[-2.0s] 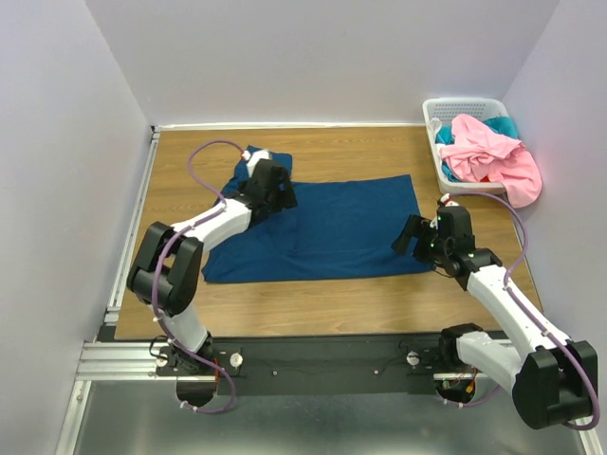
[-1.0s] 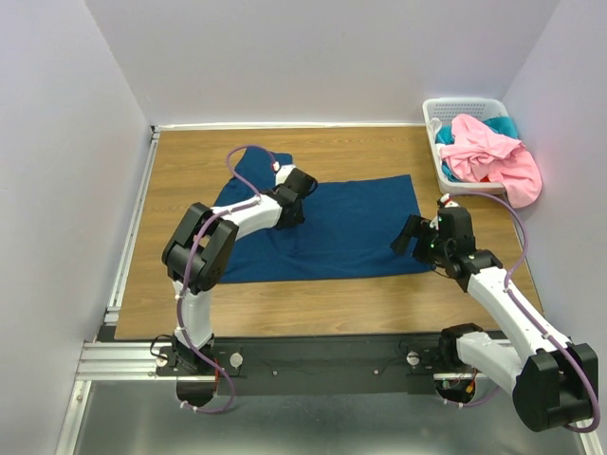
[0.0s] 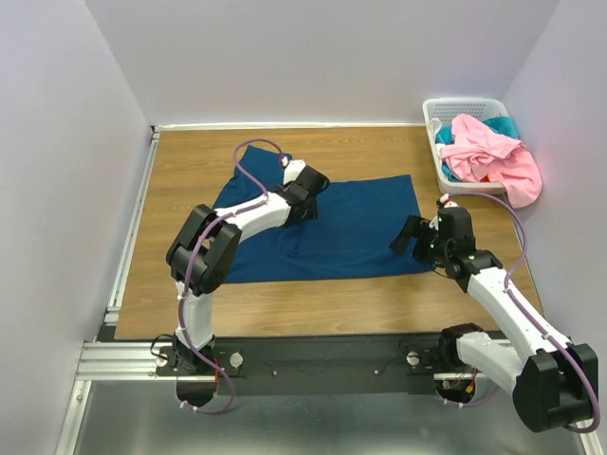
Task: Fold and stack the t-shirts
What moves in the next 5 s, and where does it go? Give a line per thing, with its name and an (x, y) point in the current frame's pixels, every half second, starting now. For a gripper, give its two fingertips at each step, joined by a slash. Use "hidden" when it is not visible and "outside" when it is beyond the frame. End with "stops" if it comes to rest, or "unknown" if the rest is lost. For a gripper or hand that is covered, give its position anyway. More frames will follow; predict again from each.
dark blue t-shirt: (314, 226) (314, 226) (314, 226) (314, 228) (310, 234) (310, 241) (311, 243) (311, 244) stops
robot's left gripper: (284, 215)/(306, 213) (255, 217)/(282, 208) (235, 239)/(261, 227) (233, 244)/(258, 231) (233, 254)/(258, 239) (232, 263)/(257, 248) (233, 229)/(259, 214) (239, 201)/(266, 188) (237, 168)/(263, 155) (228, 160)/(252, 150) (235, 170)/(250, 165)
robot's right gripper: (392, 244)/(419, 253) (372, 254)/(399, 258) (370, 237)/(399, 245) (374, 243)/(402, 251) (378, 256)/(406, 264) (381, 267)/(408, 278) (383, 250)/(411, 262) (378, 252)/(405, 265) (384, 266)/(410, 280) (390, 234)/(418, 248) (394, 234)/(422, 247)

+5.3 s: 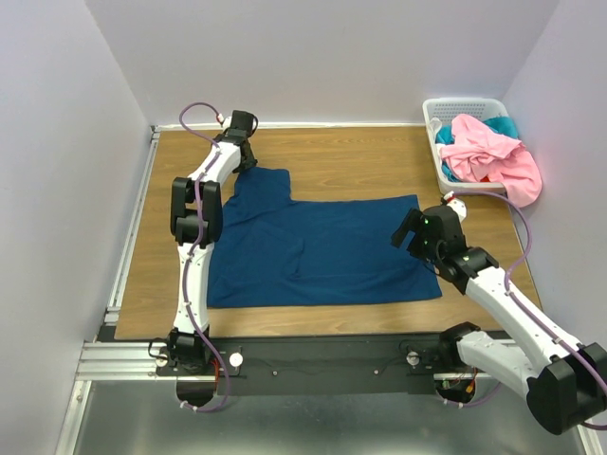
dark blue t-shirt: (313, 247) (313, 247) (313, 247) (313, 247) (315, 248) (317, 250) (321, 252) (321, 254) (322, 259) (322, 264) (322, 266)
robot's left gripper: (239, 170)/(246, 168) (246, 167)/(246, 167) (250, 163)/(250, 163) (261, 159)/(261, 159) (271, 172)/(271, 172) (265, 185)/(265, 185) (263, 199)/(263, 199) (248, 199)/(248, 199) (234, 215)/(234, 215) (220, 223)/(220, 223) (218, 229)/(218, 229)
robot's right gripper: (395, 235)/(423, 248) (396, 235)/(425, 248) (394, 205)/(423, 219) (400, 189)/(428, 201) (404, 192)/(424, 200) (410, 196)/(418, 200) (417, 201)/(417, 201) (424, 198)/(424, 198) (428, 215)/(428, 215) (425, 225)/(425, 225) (428, 228)/(428, 228)

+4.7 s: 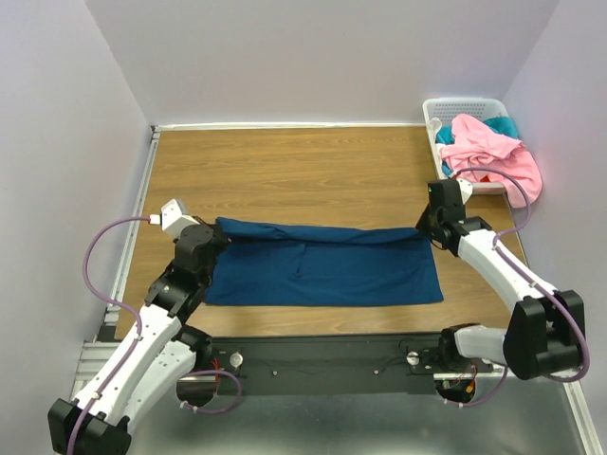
robot's left gripper: (218, 225)/(218, 225) (217, 236)/(217, 236) (217, 251)/(217, 251) (207, 258)/(227, 234) (224, 226)/(247, 209) (227, 227)/(247, 210) (226, 226)/(246, 210) (225, 227)/(245, 211) (222, 228)/(243, 212) (220, 230)/(241, 214) (216, 222)/(238, 206)
robot's right gripper: (424, 226)/(424, 226) (430, 236)/(430, 236) (430, 253)/(431, 254) (405, 236)/(434, 249) (293, 239)/(312, 230) (249, 254)/(262, 239) (244, 269)/(253, 255) (269, 301)/(275, 284) (265, 290)/(278, 268) (273, 307)/(287, 289) (330, 238)/(356, 237)

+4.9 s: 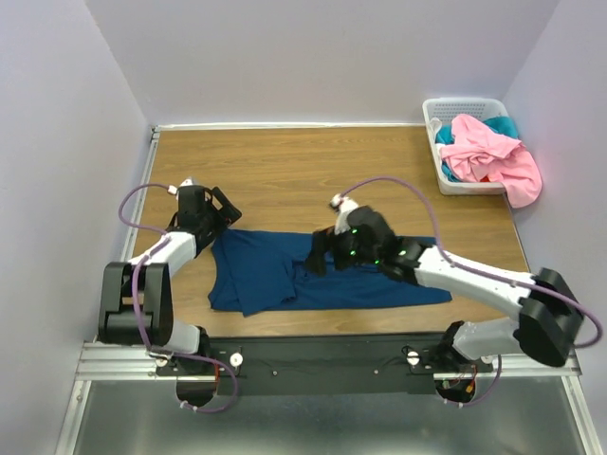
dark blue t-shirt: (326, 271) (326, 271) (329, 261) (333, 244) (324, 239) (325, 241) (325, 240) (325, 240) (325, 240) (326, 228) (326, 223)
robot's left gripper: (217, 228)/(239, 212) (247, 251)/(271, 240) (250, 253)/(273, 241) (272, 204)/(294, 193) (304, 167)/(324, 157) (331, 163)/(350, 153) (320, 155)/(338, 142) (307, 140)/(327, 129) (252, 143)/(280, 132) (241, 240)/(265, 229) (255, 267)/(280, 261)
robot's right gripper: (304, 264)/(329, 254) (393, 236)/(418, 251) (399, 235)/(424, 251) (390, 251)/(414, 264) (340, 292)/(362, 292) (321, 324)/(340, 316) (327, 292)/(352, 286) (334, 266)/(363, 264) (315, 213)/(345, 215) (313, 202)/(341, 202) (310, 193)/(338, 193)

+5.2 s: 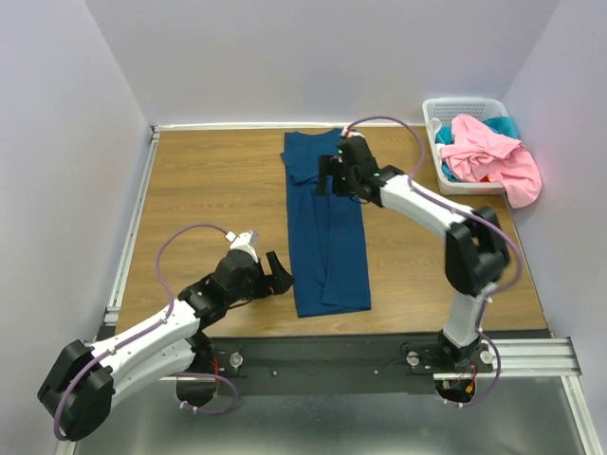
dark blue t-shirt: (326, 223) (326, 223) (326, 223) (325, 223) (324, 223) (325, 224) (325, 226) (324, 223) (323, 204) (322, 194) (322, 192)
robot's left gripper: (269, 282)/(293, 278) (293, 303)/(311, 303) (298, 307)/(305, 307) (301, 305)/(301, 305) (296, 307)/(296, 307) (295, 308)/(295, 308) (293, 310)/(293, 310) (295, 303)/(295, 303) (294, 238)/(294, 238) (289, 204)/(289, 204) (289, 192)/(289, 192)
robot's right gripper: (317, 190)/(346, 190) (353, 235)/(383, 240) (362, 242)/(392, 248) (353, 272)/(382, 273) (349, 303)/(375, 300) (365, 309)/(369, 308) (373, 312)/(373, 312) (364, 303)/(364, 303) (354, 238)/(354, 238) (354, 203)/(354, 203) (355, 195)/(355, 195)

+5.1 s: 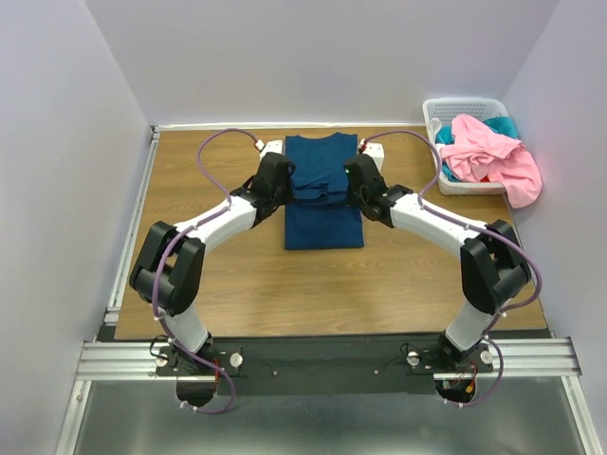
robot's left gripper: (289, 191)/(289, 191) (291, 188)/(291, 188) (278, 186)/(303, 184) (261, 209)/(288, 204) (250, 245)/(275, 238) (249, 248)/(275, 241) (248, 250)/(274, 243) (248, 250)/(273, 243) (252, 251)/(277, 244) (273, 239)/(287, 236) (287, 243)/(292, 242)
robot's right gripper: (355, 194)/(355, 194) (356, 194)/(356, 194) (347, 189)/(364, 191) (319, 199)/(346, 199) (289, 200)/(313, 198) (284, 186)/(308, 183) (279, 194)/(302, 190) (265, 187)/(288, 182) (273, 164)/(298, 159) (341, 198)/(370, 203) (360, 217)/(389, 226)

